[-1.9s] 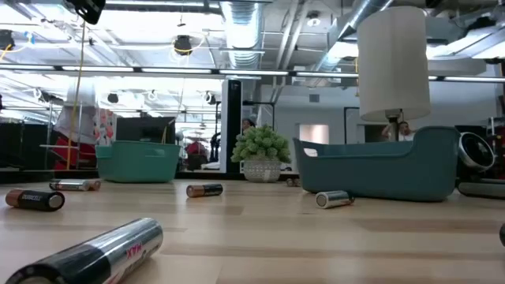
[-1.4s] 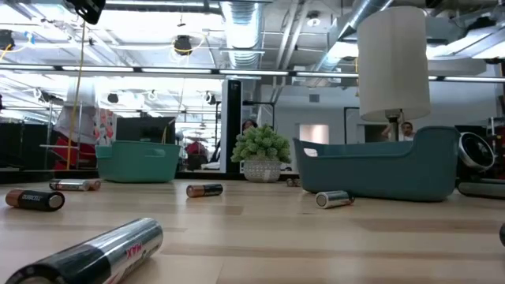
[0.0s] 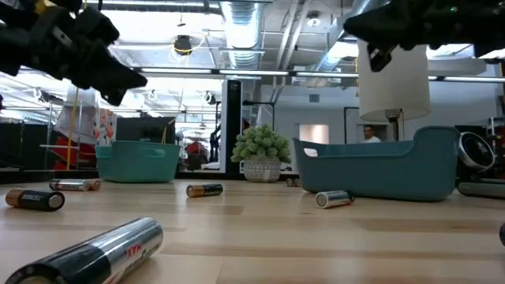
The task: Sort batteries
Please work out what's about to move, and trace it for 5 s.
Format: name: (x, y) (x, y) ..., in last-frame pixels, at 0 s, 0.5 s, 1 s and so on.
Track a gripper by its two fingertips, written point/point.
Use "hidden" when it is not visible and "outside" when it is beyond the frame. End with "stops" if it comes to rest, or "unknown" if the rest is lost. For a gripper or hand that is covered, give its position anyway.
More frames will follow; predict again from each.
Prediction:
robot's left gripper: (148, 87)/(148, 87) (156, 120)/(156, 120) (152, 133)/(152, 133) (148, 125)/(148, 125) (147, 117)/(147, 117) (153, 105)/(153, 105) stops
robot's right gripper: (340, 25)/(338, 29) (286, 45)/(285, 48) (234, 30)/(234, 33) (192, 20)/(191, 24) (254, 105)/(246, 107) (331, 168)/(310, 158) (343, 199)/(321, 184) (348, 218)/(327, 204) (340, 219)/(330, 213) (333, 217)/(328, 213) (328, 208)/(322, 205)

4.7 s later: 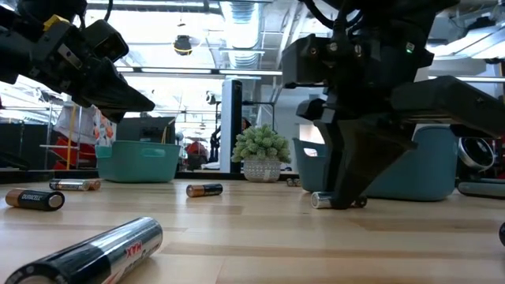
silver and black Energizer battery: (339, 200) (327, 200) (327, 200) (329, 126) (333, 75) (344, 112) (338, 122) (334, 133) hidden hidden hidden
robot's left gripper: (152, 106)/(152, 106) (152, 106)/(152, 106) (152, 106)/(152, 106) (153, 105)/(153, 105) (167, 96)/(167, 96) (178, 90)/(178, 90) (178, 94)/(178, 94) (175, 105)/(175, 105) (185, 105)/(185, 103) (209, 148)/(209, 147) (209, 173)/(209, 170)
robot's right gripper: (333, 216)/(328, 212) (324, 206)/(318, 203) (325, 206)/(320, 202) (308, 129)/(303, 128) (330, 72)/(328, 72) (338, 119)/(336, 118) (333, 122)/(332, 121) (329, 138)/(326, 136) (318, 80)/(316, 80) (340, 10)/(339, 15) (342, 11)/(341, 14)

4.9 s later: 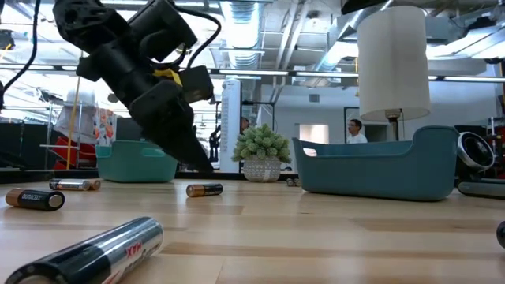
robot's left gripper: (209, 173)/(209, 171) (204, 176)/(206, 172) (200, 176)/(203, 172) (199, 177)/(205, 170) (201, 174)/(209, 169) (208, 163)/(217, 157) (206, 146)/(217, 141) (216, 147)/(228, 147) (209, 179)/(222, 185) (204, 201)/(217, 210) (197, 215)/(201, 219)

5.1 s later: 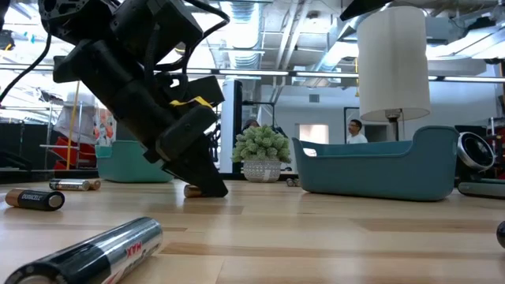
copper and black Duracell battery: (203, 190) (202, 190) (192, 187) (204, 133) (192, 91) (181, 99) (176, 106) (170, 111) (166, 115) (156, 123) hidden
robot's left gripper: (196, 216)/(200, 220) (195, 222)/(196, 224) (201, 196)/(202, 197) (221, 132)/(222, 132) (204, 91)/(206, 91) (191, 100)/(193, 100) (183, 110)/(185, 110) (176, 114)/(178, 114) (174, 116)/(176, 116) (159, 126)/(161, 127) (154, 127)/(161, 128)

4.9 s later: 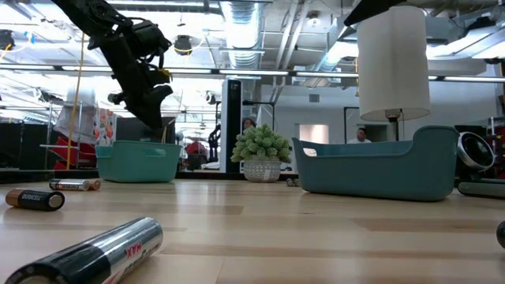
robot's left gripper: (153, 128)/(159, 129) (171, 122)/(176, 122) (179, 95)/(183, 94) (165, 93)/(167, 89) (169, 83)/(169, 79) (169, 82)/(169, 78) (170, 81)/(170, 77) (170, 81)/(170, 77) (173, 87)/(173, 83) (176, 85)/(177, 80) (176, 84)/(177, 79)
robot's right gripper: (346, 22)/(345, 24) (350, 27)/(349, 30) (344, 35)/(343, 37) (327, 48)/(325, 49) (339, 26)/(334, 34) (313, 3)/(312, 13) (274, 45)/(276, 49) (250, 62)/(248, 64) (206, 31)/(203, 36) outside outside

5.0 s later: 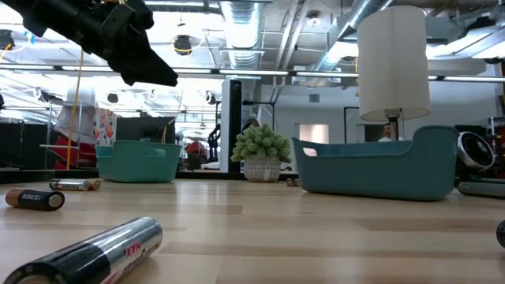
silver and black Energizer battery: (88, 259) (88, 259) (88, 259) (88, 259) (87, 259) (80, 259) (72, 258) (63, 257) (61, 257) (63, 255) (73, 248)
robot's right gripper: outside outside/(112, 25) (89, 189)/(15, 176) (157, 282)/(88, 244) outside/(109, 260) outside/(131, 270) outside/(147, 276) outside/(158, 282) outside/(161, 282) (170, 282)/(153, 273) (170, 254)/(154, 247)

